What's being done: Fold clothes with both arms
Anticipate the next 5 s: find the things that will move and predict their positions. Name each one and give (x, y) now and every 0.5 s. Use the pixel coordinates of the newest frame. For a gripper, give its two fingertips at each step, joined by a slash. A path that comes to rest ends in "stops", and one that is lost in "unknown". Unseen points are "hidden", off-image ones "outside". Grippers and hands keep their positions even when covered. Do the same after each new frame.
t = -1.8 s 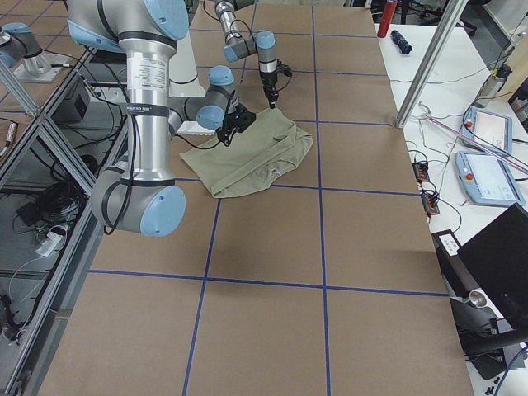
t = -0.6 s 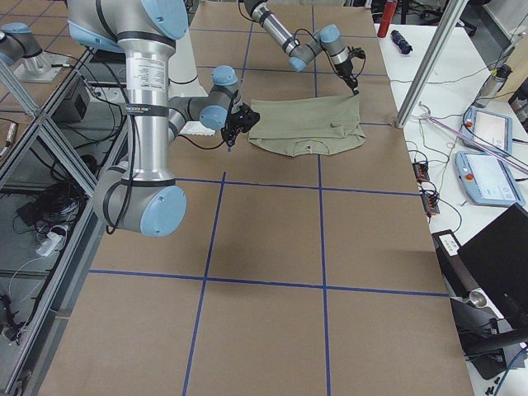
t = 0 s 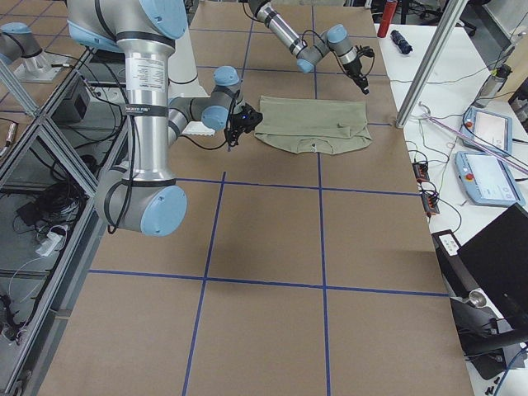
robot's left gripper: (365, 94)/(366, 94) (348, 83)/(354, 85) (327, 72)/(332, 72) (323, 70)/(327, 69) (322, 70)/(326, 70) (321, 70)/(326, 70) (321, 70)/(326, 70) (321, 70)/(327, 69) (321, 70)/(327, 69) (321, 71)/(327, 69) (315, 66)/(321, 65)
robot's right gripper: (253, 130)/(238, 144) (270, 121)/(257, 135) (282, 119)/(273, 134) (270, 116)/(269, 129) (264, 124)/(266, 128) (262, 127)/(264, 130) (265, 130)/(266, 130) (258, 145)/(258, 145) (253, 147)/(253, 148) (272, 134)/(275, 142) (310, 120)/(314, 131)

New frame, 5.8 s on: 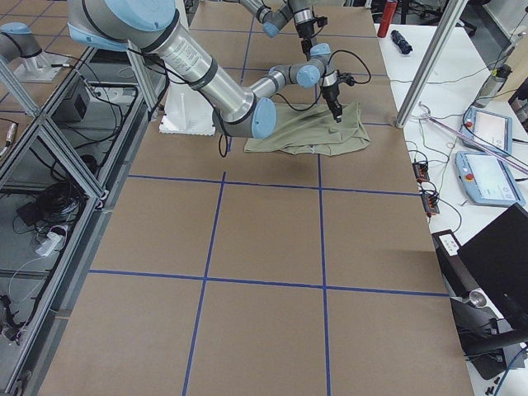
robot's right gripper: (336, 120)/(339, 123) (335, 123)/(338, 125) (334, 127)/(338, 129) (336, 130)/(336, 130) (350, 128)/(351, 129) (366, 141)/(366, 141) (368, 149)/(368, 149) (369, 151)/(370, 151) (372, 145)/(377, 148) (359, 132)/(369, 142) (321, 128)/(319, 142)

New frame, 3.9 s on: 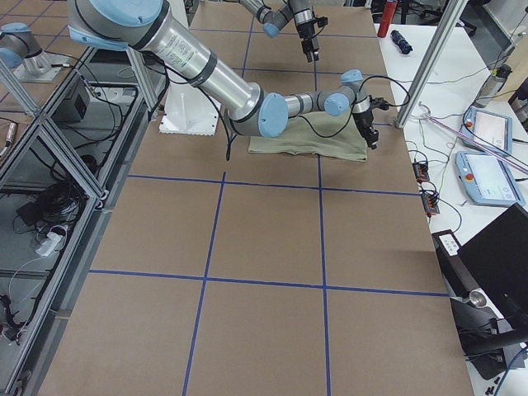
robot's left gripper: (310, 64)/(316, 62) (310, 64)/(315, 63) (309, 66)/(315, 65) (309, 66)/(315, 65) (309, 66)/(315, 65) (309, 66)/(315, 65) (309, 66)/(315, 65) (309, 66)/(315, 65) (309, 66)/(315, 65) (309, 66)/(315, 65) (301, 70)/(309, 68)
robot's right gripper: (371, 148)/(373, 149) (367, 133)/(377, 142) (330, 129)/(332, 143) (293, 126)/(284, 139) (273, 131)/(261, 143) (270, 134)/(258, 145) (269, 136)/(257, 146) (267, 138)/(257, 147) (263, 141)/(259, 144) (263, 140)/(262, 140) (261, 134)/(260, 135)

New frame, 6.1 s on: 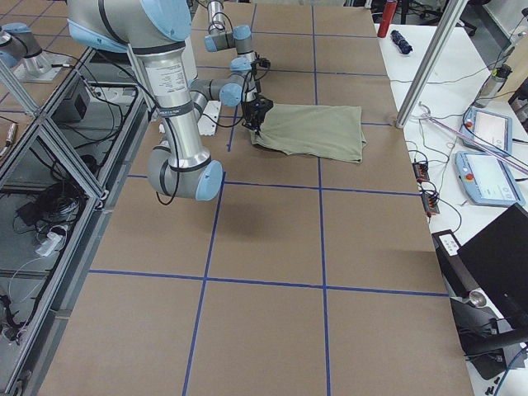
olive green shirt: (308, 130) (308, 130) (308, 130) (308, 130) (304, 130) (295, 128) (292, 127) (297, 127) (301, 127) (304, 128) (307, 128)
robot's left gripper: (251, 100)/(258, 103) (255, 101)/(261, 103) (257, 102)/(262, 105) (259, 104)/(262, 106) (259, 100)/(260, 100) (246, 91)/(246, 91) (237, 82)/(237, 82) (267, 77)/(267, 77) (296, 80)/(296, 80) (309, 91)/(309, 91) (329, 93)/(331, 94)
robot's right gripper: (259, 134)/(258, 135) (259, 134)/(258, 135) (259, 135)/(258, 136) (259, 135)/(258, 136) (259, 133)/(258, 134) (249, 128)/(249, 129) (240, 119)/(239, 120) (268, 117)/(267, 118) (298, 126)/(297, 127) (312, 133)/(311, 134) (335, 142)/(334, 147)

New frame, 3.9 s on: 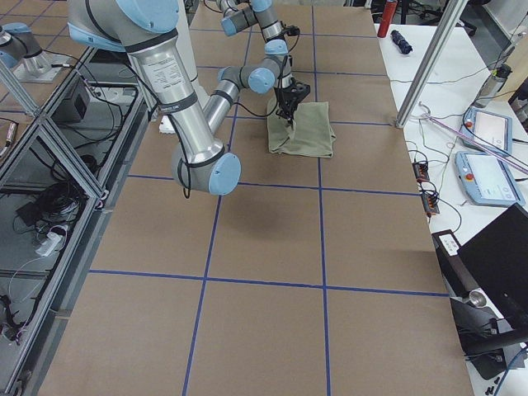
robot's left gripper: (291, 78)/(291, 78) (306, 88)/(307, 88) (325, 94)/(325, 94) (333, 87)/(338, 90) (324, 75)/(329, 78) (321, 71)/(325, 73) (321, 70)/(325, 72) (321, 70)/(325, 72) (319, 69)/(324, 70) (318, 68)/(323, 70) (315, 66)/(317, 68)
robot's right gripper: (292, 123)/(291, 124) (309, 132)/(309, 133) (328, 140)/(327, 143) (353, 141)/(351, 154) (341, 133)/(339, 148) (311, 131)/(309, 140) (308, 133)/(308, 133) (315, 137)/(315, 137) (330, 147)/(330, 147) (349, 158)/(349, 158) (356, 164)/(356, 164)

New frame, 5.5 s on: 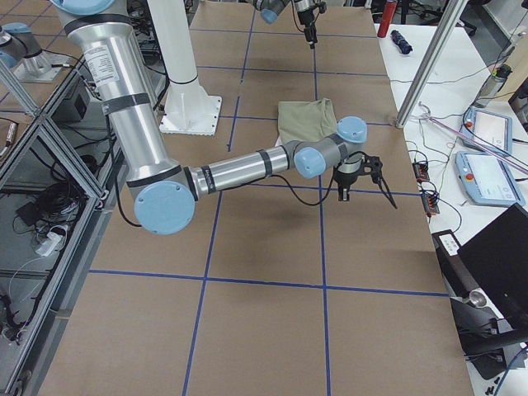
robot's left gripper: (315, 45)/(313, 50) (313, 15)/(308, 23) outside/(305, 1) outside stops
robot's right gripper: (341, 200)/(341, 200) (311, 228)/(311, 237) (292, 232)/(292, 257) (283, 242)/(284, 270) (277, 245)/(277, 272) stops

